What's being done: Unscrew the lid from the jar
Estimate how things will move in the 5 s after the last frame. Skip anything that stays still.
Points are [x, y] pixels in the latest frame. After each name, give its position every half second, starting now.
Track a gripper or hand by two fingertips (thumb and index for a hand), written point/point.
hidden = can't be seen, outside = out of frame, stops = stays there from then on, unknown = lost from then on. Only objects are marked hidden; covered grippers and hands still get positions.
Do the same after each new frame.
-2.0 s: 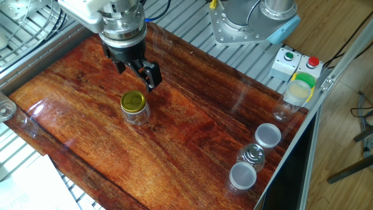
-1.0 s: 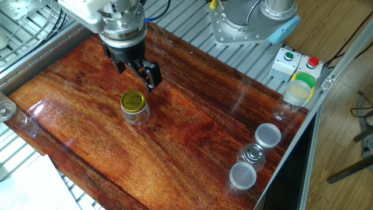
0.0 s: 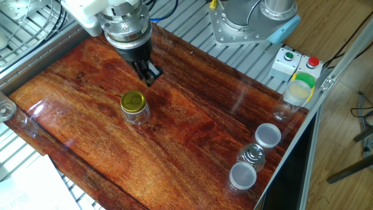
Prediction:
gripper: [147, 80]/[147, 79] [149, 79]/[149, 79] [148, 79]/[148, 79] [149, 80]/[148, 79] [150, 87]/[143, 82] [150, 91]/[139, 84] [148, 92]/[137, 86] [149, 91]/[137, 85] [152, 87]/[140, 81] [145, 91]/[129, 84] [141, 98]/[122, 91]

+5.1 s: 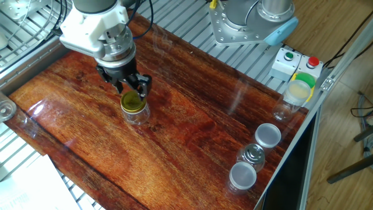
gripper: [142, 98]/[122, 91] [143, 99]/[123, 93] [139, 96]/[118, 89] [141, 101]/[118, 94] [143, 102]/[120, 95] [145, 103]/[122, 96] [146, 104]/[123, 97] stops

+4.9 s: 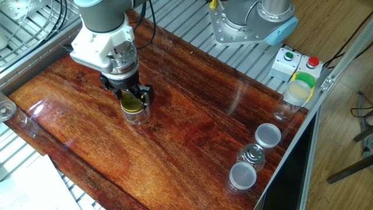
gripper: [145, 106]/[122, 98] [144, 107]/[123, 99] [143, 107]/[124, 100] [144, 108]/[123, 102] [143, 105]/[121, 103] [142, 104]/[119, 105] [142, 105]/[119, 108] [143, 100]/[116, 107] [144, 99]/[116, 102] [145, 101]/[118, 98] [145, 106]/[120, 99]

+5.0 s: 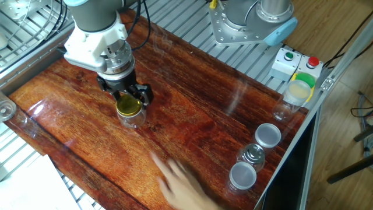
human hand: [159, 179]/[152, 153] [138, 155]/[135, 127] [138, 155]/[135, 126] [138, 155]/[135, 126] [138, 155]/[135, 126] [138, 155]/[135, 127] [138, 155]/[134, 127] [137, 154]/[132, 129] [132, 154]/[122, 127] [128, 153]/[118, 126] [127, 153]/[118, 126]
gripper: [145, 107]/[121, 100] [144, 109]/[120, 101] [143, 109]/[120, 101] [143, 110]/[121, 102] [141, 111]/[120, 103] [140, 111]/[119, 104] [139, 111]/[118, 105] [138, 110]/[116, 106] [138, 110]/[115, 107] stops

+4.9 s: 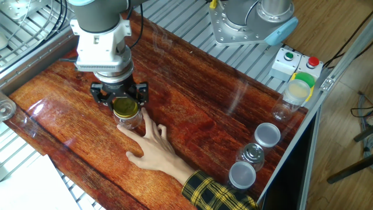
clear jar with gold lid: [127, 113] [127, 113] [127, 113] [128, 111] [128, 110] [132, 110] stops
human hand: [127, 153]/[118, 126] [127, 153]/[118, 126] [127, 153]/[118, 126] [127, 152]/[119, 125] [126, 152]/[120, 124] [126, 152]/[122, 122] stops
gripper: [140, 108]/[115, 108] [139, 108]/[114, 111] [141, 108]/[115, 114] [146, 108]/[117, 112] [141, 108]/[115, 105] [142, 109]/[120, 102] [143, 109]/[123, 100] [144, 108]/[125, 98] stops

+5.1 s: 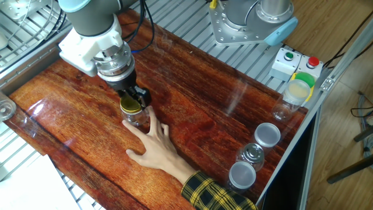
clear jar with gold lid: [135, 109] [134, 111] [132, 112] [133, 112] [134, 112] [132, 114] [125, 118] [126, 119] [127, 118] stops
human hand: [127, 151]/[123, 121] [127, 151]/[122, 123] [127, 151]/[120, 125] [127, 151]/[121, 125] [128, 151]/[121, 124] [128, 151]/[120, 127] [128, 151]/[112, 132] [128, 151]/[114, 134] [128, 150]/[116, 133] [127, 144]/[126, 124] [125, 137]/[137, 115]
gripper: [143, 107]/[127, 98] [144, 109]/[126, 102] [141, 107]/[122, 104] [146, 109]/[125, 107] [144, 104]/[123, 106] [139, 106]/[119, 112] [133, 108]/[114, 116] [135, 106]/[112, 118] [137, 105]/[112, 115] [142, 104]/[114, 108] [141, 106]/[115, 104]

